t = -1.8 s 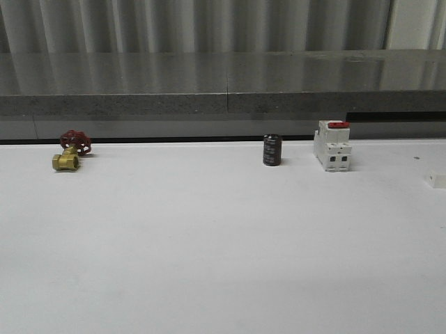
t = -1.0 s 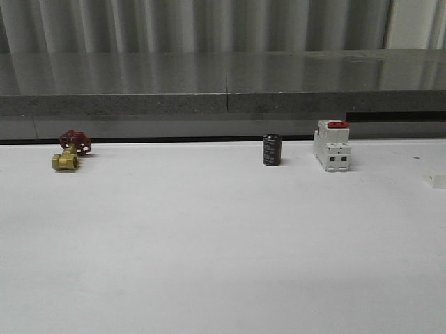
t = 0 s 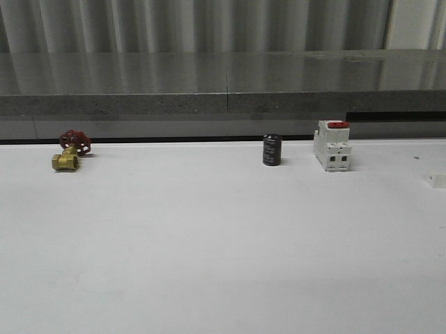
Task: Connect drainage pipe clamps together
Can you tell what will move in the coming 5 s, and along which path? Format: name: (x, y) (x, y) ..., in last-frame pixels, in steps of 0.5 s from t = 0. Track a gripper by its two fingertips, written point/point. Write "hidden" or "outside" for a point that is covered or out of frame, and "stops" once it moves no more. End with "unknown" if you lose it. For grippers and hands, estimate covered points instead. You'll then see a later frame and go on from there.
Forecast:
white half-ring pipe clamp: hidden hidden hidden hidden hidden hidden hidden hidden hidden (57, 157) (103, 175)
robot's left gripper: outside outside outside outside outside outside outside outside outside outside/(3, 141) (91, 170)/(103, 169)

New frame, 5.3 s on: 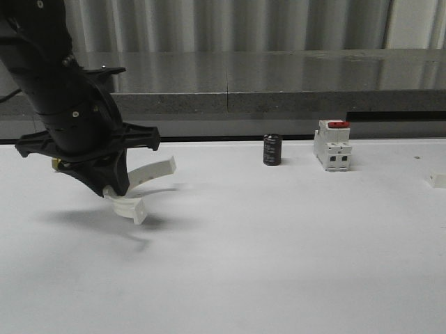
white half-ring pipe clamp: (137, 189) (136, 199) (136, 212) stops
robot's left gripper: (109, 178)/(121, 177) (109, 187)/(122, 187) (103, 188)/(129, 187) (97, 129)/(133, 128) outside outside stops

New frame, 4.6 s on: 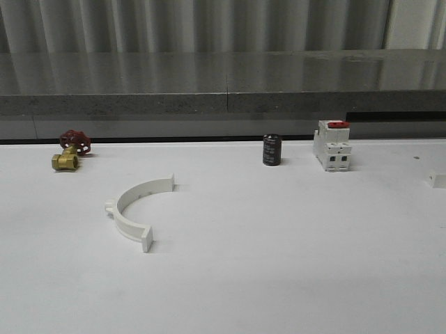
white half-ring pipe clamp: (439, 180) (439, 180) (439, 180) (439, 180) (439, 180) (438, 180) (436, 179) (399, 164) (275, 169) (220, 189) (206, 197)
robot's right gripper: outside outside outside outside outside outside outside (427, 175)/(444, 177) (291, 173)/(308, 174) (228, 183)/(244, 183) (220, 202)/(236, 203)

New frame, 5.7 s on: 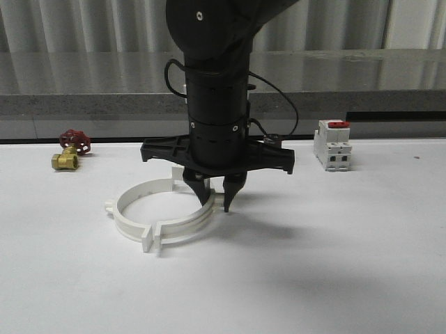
robot's right gripper: (209, 206)/(225, 208) (207, 205)/(223, 207) (206, 204)/(222, 207) (207, 211)/(223, 213) (206, 211)/(223, 213) (193, 207)/(230, 213) (228, 94)/(268, 99) outside outside stops

